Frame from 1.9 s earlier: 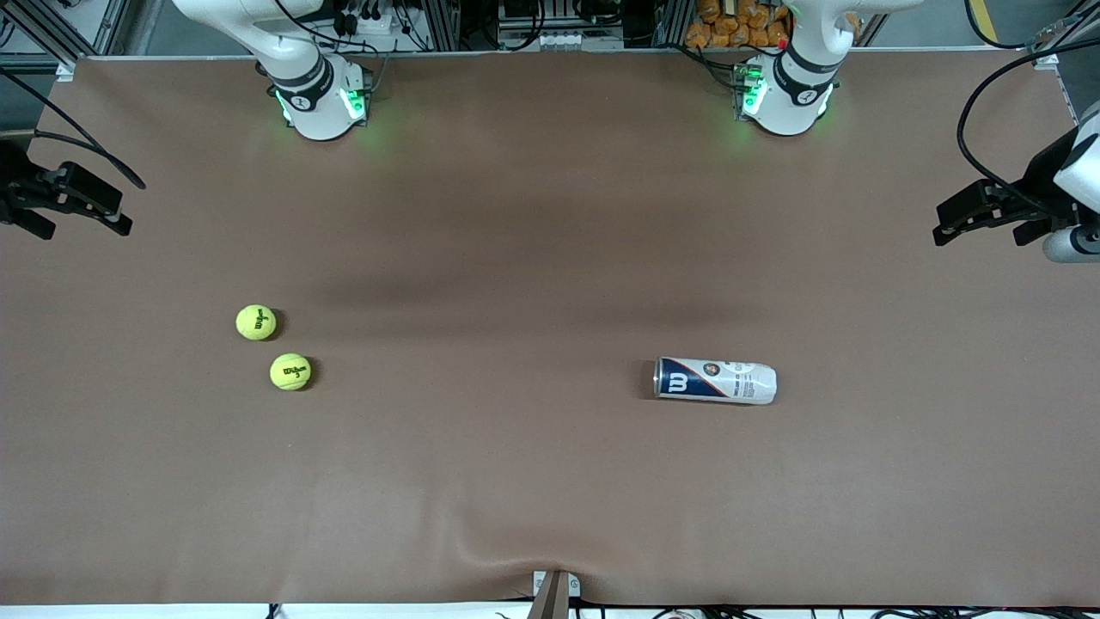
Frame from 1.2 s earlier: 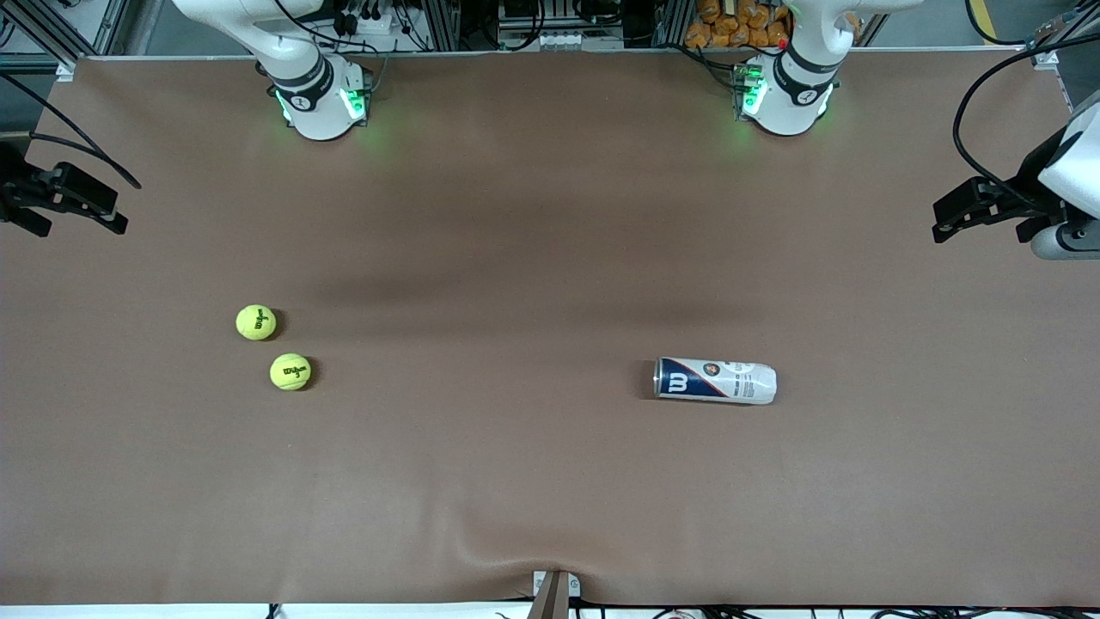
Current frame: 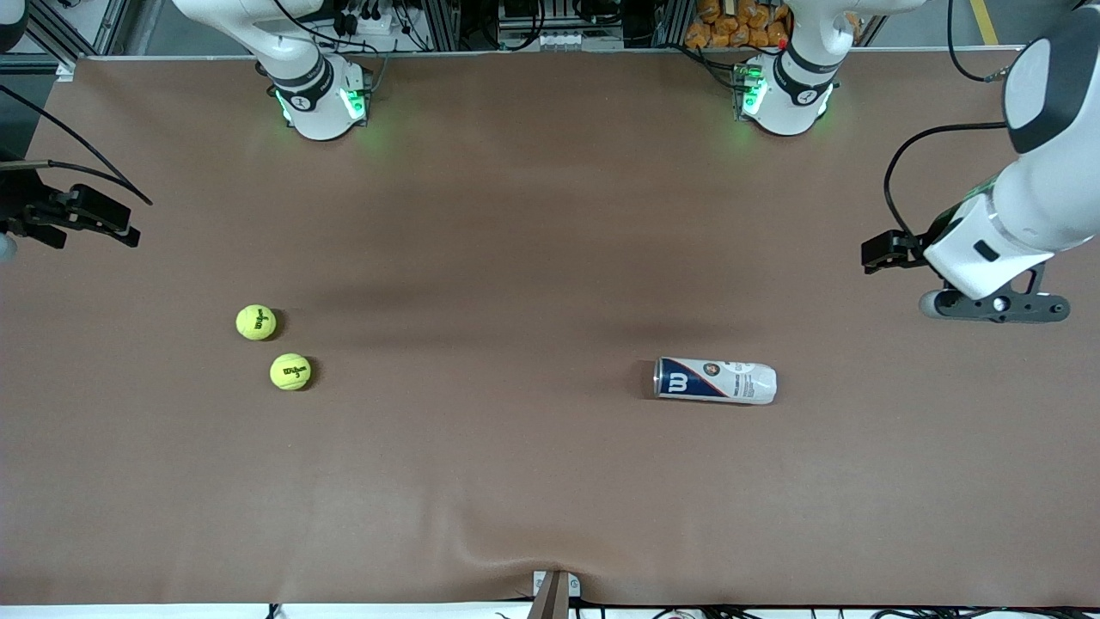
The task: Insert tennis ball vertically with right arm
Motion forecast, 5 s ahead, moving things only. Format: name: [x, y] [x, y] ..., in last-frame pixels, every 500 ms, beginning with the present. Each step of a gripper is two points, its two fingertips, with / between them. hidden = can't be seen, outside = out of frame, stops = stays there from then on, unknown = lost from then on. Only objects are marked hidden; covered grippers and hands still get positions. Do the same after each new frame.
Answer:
robot's left gripper: [870, 268]/[939, 271] [875, 270]/[945, 272] [884, 265]/[955, 267] [873, 263]/[944, 267] [840, 280]/[906, 289] [825, 302]/[882, 339] [794, 307]/[834, 359] [776, 322]/[798, 378] [759, 340]/[777, 395] [745, 359]/[762, 410] [717, 361]/[732, 410]

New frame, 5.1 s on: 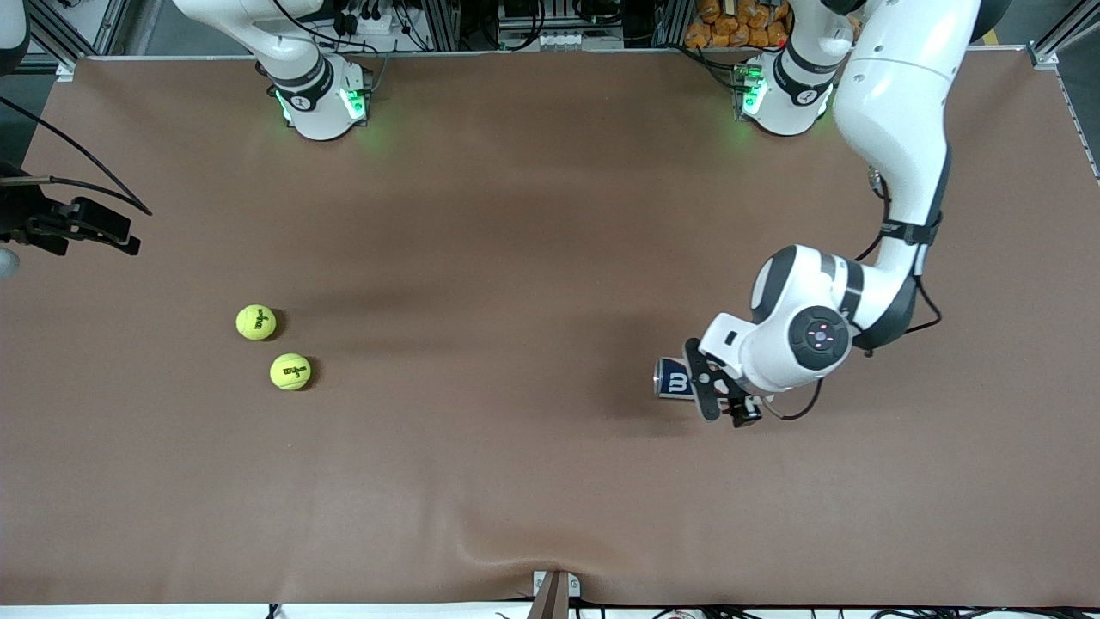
white and blue tennis ball can: [715, 382] [715, 382] [715, 382] [715, 382] [715, 382] [714, 381] [714, 380] [709, 379] [694, 372] [670, 361] [639, 348]
robot's left gripper: [713, 361]/[727, 410] [689, 361]/[700, 409] [682, 358]/[692, 404] [681, 358]/[691, 402] [680, 358]/[690, 402] [679, 364]/[687, 400] [679, 367]/[686, 399] [676, 366]/[684, 399] [661, 361]/[670, 395] [631, 348]/[644, 380] [607, 337]/[627, 366]
robot's right gripper: [69, 249]/[135, 248] [60, 249]/[126, 250] [60, 251]/[126, 252] [57, 251]/[122, 253] [61, 255]/[126, 257] [61, 255]/[125, 257] [58, 257]/[123, 259] [35, 239]/[103, 241] [43, 234]/[110, 235] stops

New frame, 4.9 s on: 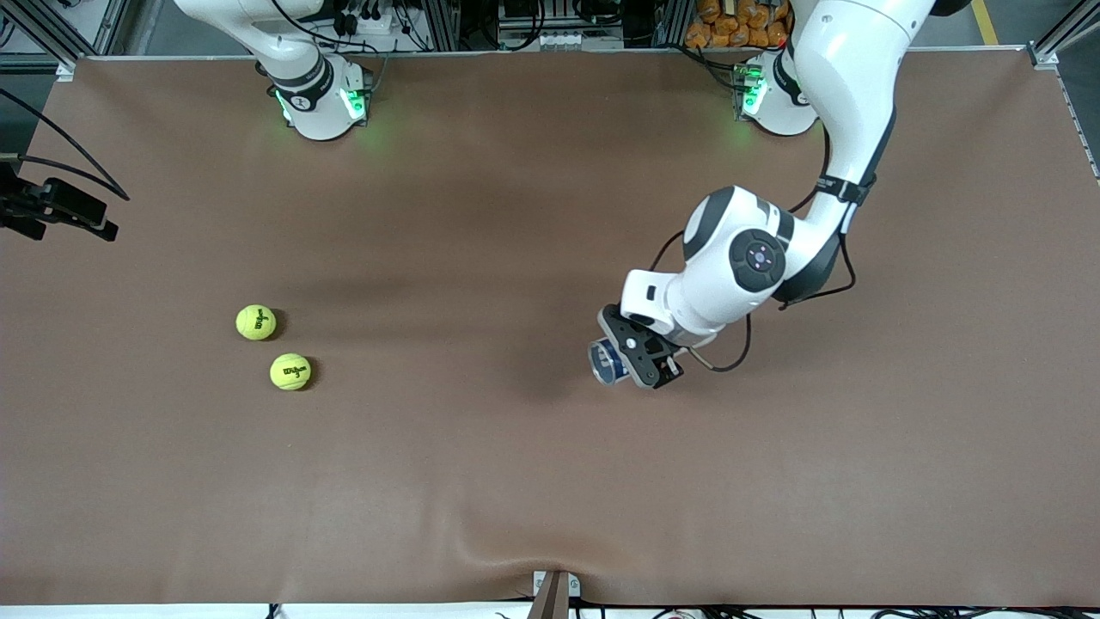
white and blue tennis ball can: [646, 351] [609, 338] [571, 326] [547, 325] [528, 326] [521, 335] [516, 337] [505, 322] [509, 325] [514, 332] [517, 335]
robot's left gripper: [614, 341]/[632, 371] [585, 332]/[611, 355] [546, 326]/[579, 340] [521, 335]/[559, 344] [502, 340]/[540, 344] [498, 352]/[534, 356] [500, 354]/[536, 356] [486, 340]/[522, 342] [489, 343]/[525, 344] [495, 349]/[530, 351] [499, 352]/[533, 353]
robot's right gripper: [46, 234]/[113, 235] [47, 235]/[115, 233] [46, 239]/[115, 234] [129, 301]/[191, 294] [196, 366]/[250, 360] [226, 373]/[276, 367] [250, 371]/[298, 365] [258, 375]/[304, 369] [266, 376]/[304, 372] stops

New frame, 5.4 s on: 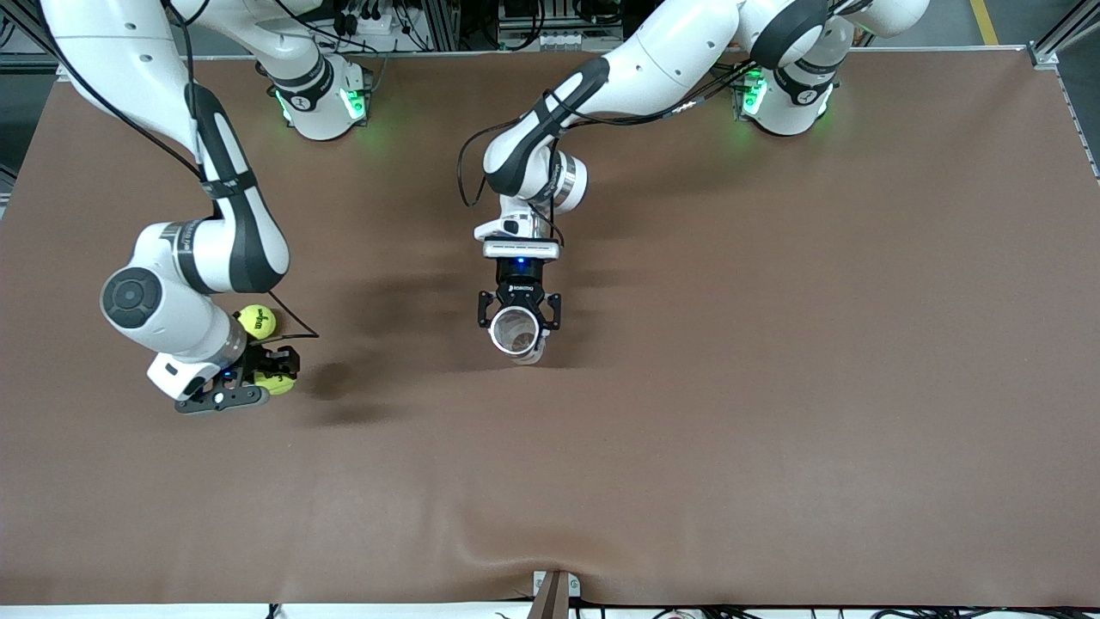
yellow tennis ball: [275, 373] [282, 373] [294, 370] [322, 360] [386, 339] [445, 329] [500, 320] [511, 324] stops
robot's right gripper: [257, 380]/[291, 374] [248, 381]/[285, 379] [272, 372]/[312, 373] [304, 358]/[344, 363] [370, 332]/[407, 343] [443, 310]/[478, 326] [487, 311]/[520, 328] [497, 315]/[530, 331] [498, 320]/[530, 336] [491, 317]/[537, 340] [491, 319]/[537, 344]

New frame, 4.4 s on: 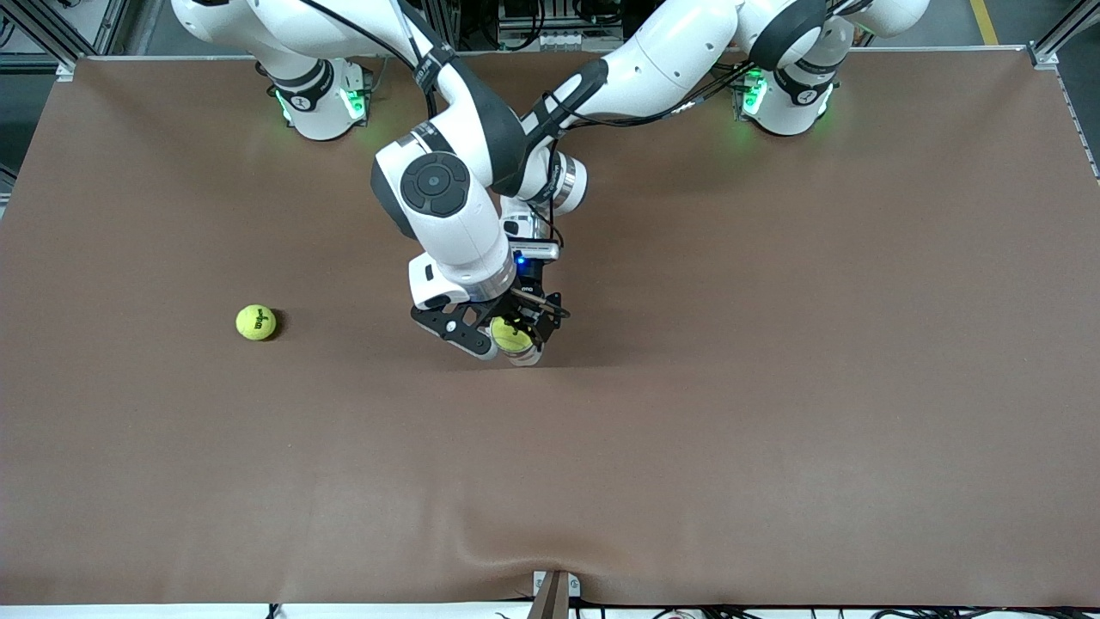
robot's right gripper: [491, 316]/[537, 340] [490, 318]/[537, 343] [508, 323]/[551, 352] [516, 336]/[557, 364] [499, 334]/[540, 365] [434, 313]/[476, 350] [325, 325]/[376, 355] [269, 320]/[327, 341] [164, 341]/[222, 346] [180, 338]/[230, 336] [199, 327]/[245, 324]

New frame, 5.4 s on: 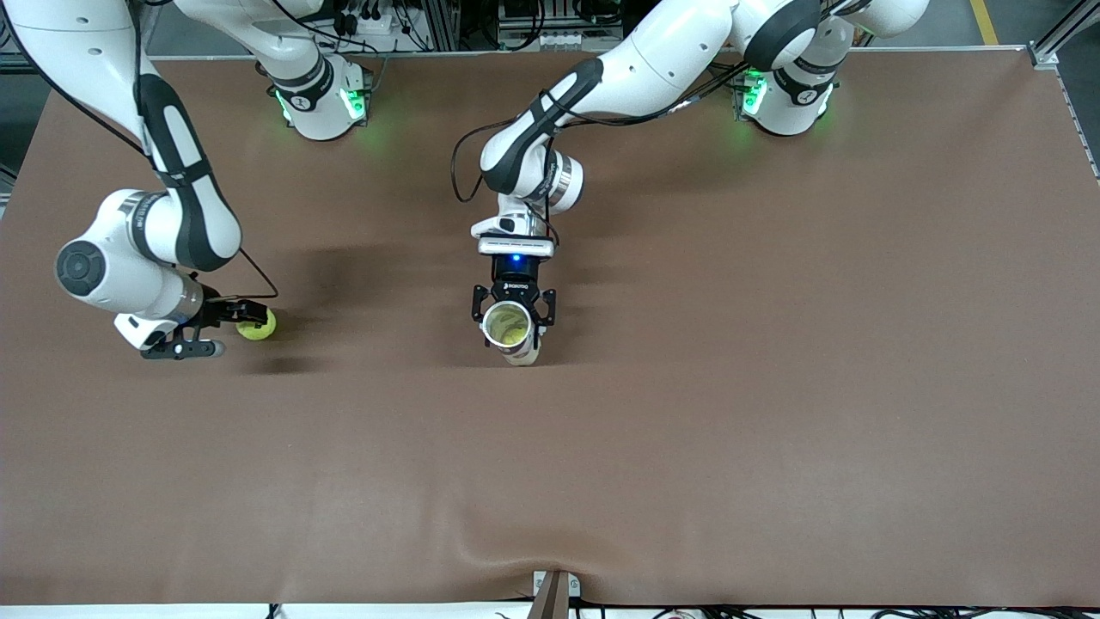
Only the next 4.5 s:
yellow tennis ball: [256, 322] [256, 322] [254, 326] [260, 335] [330, 337] [422, 318] [473, 313] [495, 322] [503, 326] [506, 328]
robot's right gripper: [217, 322]/[261, 319] [228, 318]/[271, 315] [239, 320]/[269, 318] [242, 332]/[273, 333] [320, 331]/[354, 342] [414, 300]/[445, 320] [491, 300]/[518, 323] [496, 307]/[522, 330] [493, 310]/[521, 334] [490, 303]/[528, 337]

